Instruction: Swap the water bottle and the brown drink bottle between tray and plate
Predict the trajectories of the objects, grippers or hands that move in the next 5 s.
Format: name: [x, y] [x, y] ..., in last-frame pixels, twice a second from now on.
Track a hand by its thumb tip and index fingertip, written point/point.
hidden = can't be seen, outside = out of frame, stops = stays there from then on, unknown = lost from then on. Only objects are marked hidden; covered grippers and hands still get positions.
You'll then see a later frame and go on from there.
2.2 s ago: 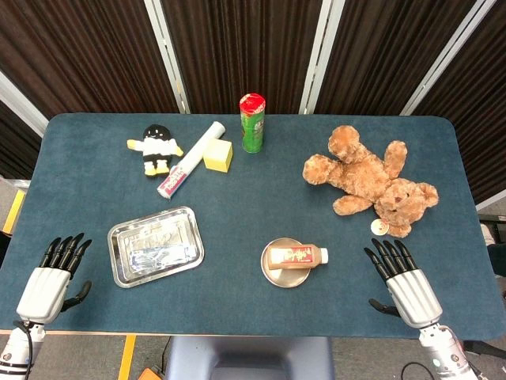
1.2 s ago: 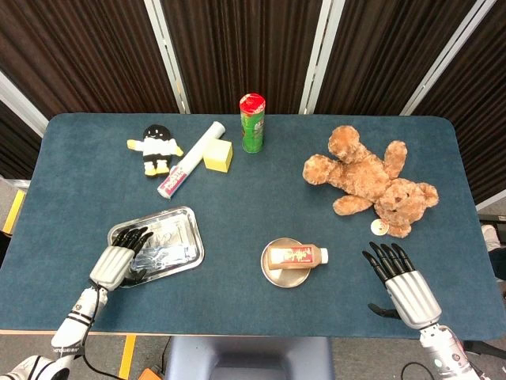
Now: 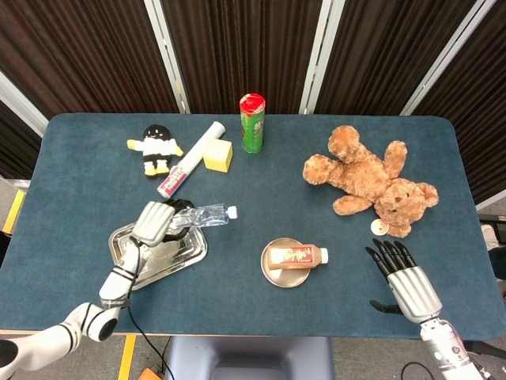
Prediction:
clear water bottle: [203, 216] [243, 209] [255, 211] stops
brown drink bottle: [296, 256] [296, 256] [296, 256] [296, 256] [296, 256] [296, 258] [284, 271] [236, 298] [225, 294] stops
left robot hand: [188, 229]/[193, 206] [228, 220]/[234, 197] [236, 221]/[244, 189] [181, 245]/[188, 206] [109, 278]/[111, 237] [101, 279]/[102, 236] [104, 282]/[106, 238] [103, 281]/[104, 238] [100, 283]/[100, 239] [95, 279]/[94, 235] [92, 273]/[91, 231]
right robot hand: [370, 302]/[365, 248] [377, 296]/[375, 242] [378, 299]/[375, 244] [346, 295]/[339, 243] [304, 282]/[293, 238] [286, 274]/[281, 239] [273, 282]/[270, 250] [235, 313]/[220, 279] [221, 309]/[202, 265] [242, 248]/[235, 203] [241, 223]/[238, 181]

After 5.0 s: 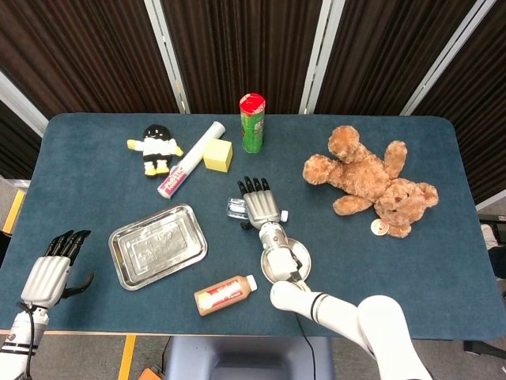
clear water bottle: [256, 211] [255, 211] [259, 217] [301, 246] [306, 260] [302, 262] stops
brown drink bottle: [225, 294] [225, 294] [225, 294] [225, 294] [225, 294] [225, 294] [225, 294] [225, 294] [225, 294] [225, 294] [215, 276]
left robot hand: [92, 273]/[91, 231] [91, 274]/[90, 231] [94, 277]/[94, 234] [103, 282]/[106, 239] [99, 281]/[100, 237] [99, 281]/[101, 238] [116, 288]/[119, 244] [171, 321]/[186, 277] [227, 334]/[250, 294] [230, 315]/[251, 278] [218, 292]/[235, 256]
right robot hand: [241, 223]/[238, 181] [242, 219]/[244, 187] [246, 225]/[248, 196] [290, 256]/[287, 226] [295, 272]/[285, 238] [295, 274]/[280, 236] [325, 283]/[316, 237] [357, 292]/[356, 238] [367, 295]/[371, 238] [367, 298]/[370, 241] [364, 301]/[365, 244]

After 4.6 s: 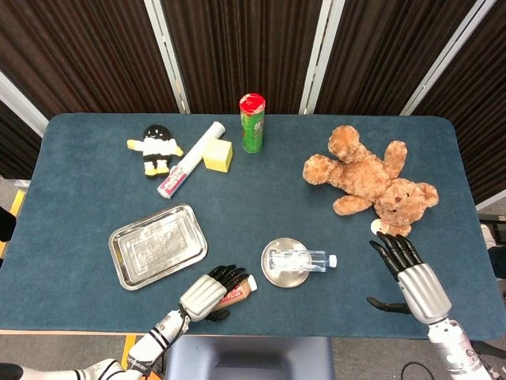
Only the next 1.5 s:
brown drink bottle: [225, 294] [214, 273] [183, 250] [162, 242]
left robot hand: [229, 312]/[249, 275] [216, 289]/[232, 253] [186, 264]/[200, 230] [163, 256]/[177, 222]
right robot hand: [367, 298]/[369, 241] [363, 301]/[364, 245] [359, 305]/[358, 249] [357, 309]/[354, 253]

